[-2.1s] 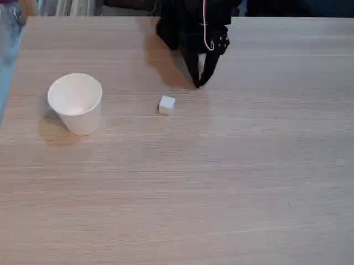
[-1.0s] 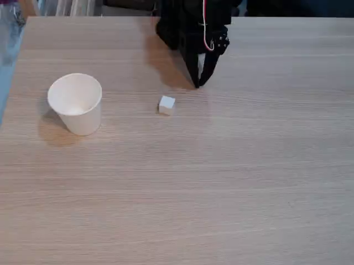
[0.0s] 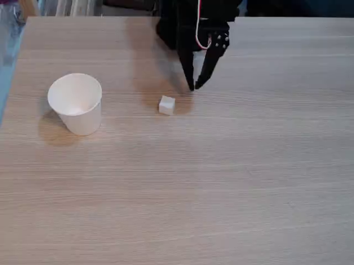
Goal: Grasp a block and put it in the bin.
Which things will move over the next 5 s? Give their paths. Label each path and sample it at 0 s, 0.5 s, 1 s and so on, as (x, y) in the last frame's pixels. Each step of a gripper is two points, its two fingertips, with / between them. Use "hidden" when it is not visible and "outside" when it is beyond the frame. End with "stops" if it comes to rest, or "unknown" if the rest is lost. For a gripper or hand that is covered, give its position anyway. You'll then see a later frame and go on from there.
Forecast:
gripper: (195, 91)/(195, 91) (177, 93)/(177, 93) (173, 93)/(173, 93) (167, 97)/(181, 101) (166, 96)/(189, 103) (160, 101)/(187, 107) (158, 101)/(185, 108) (157, 100)/(183, 107) (157, 102)/(182, 109) (156, 104)/(180, 111) (156, 105)/(174, 110)

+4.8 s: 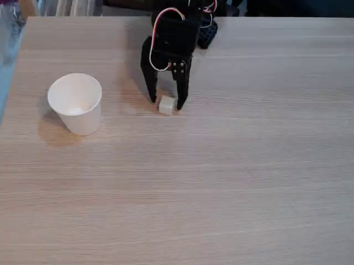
small white block: (167, 105) (163, 105) (157, 107) (146, 109) (123, 103) (94, 97) (77, 96) (78, 104) (80, 113) stops
gripper: (156, 105)/(177, 111) (155, 105)/(167, 109) (153, 107)/(165, 110) (143, 112)/(156, 115) (117, 103)/(130, 108) (88, 98)/(102, 105) (64, 85)/(75, 92) (70, 83)/(81, 90) (69, 83)/(83, 92) (65, 83)/(87, 98) (83, 88)/(101, 98)

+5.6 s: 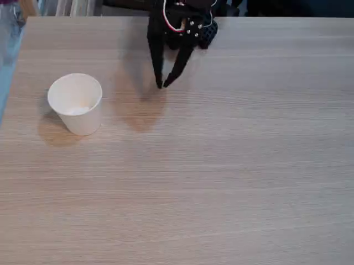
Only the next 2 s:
gripper: (162, 90)/(162, 90) (182, 84)/(182, 84) (187, 88)/(187, 88) (196, 86)/(196, 86) (196, 86)/(196, 86)

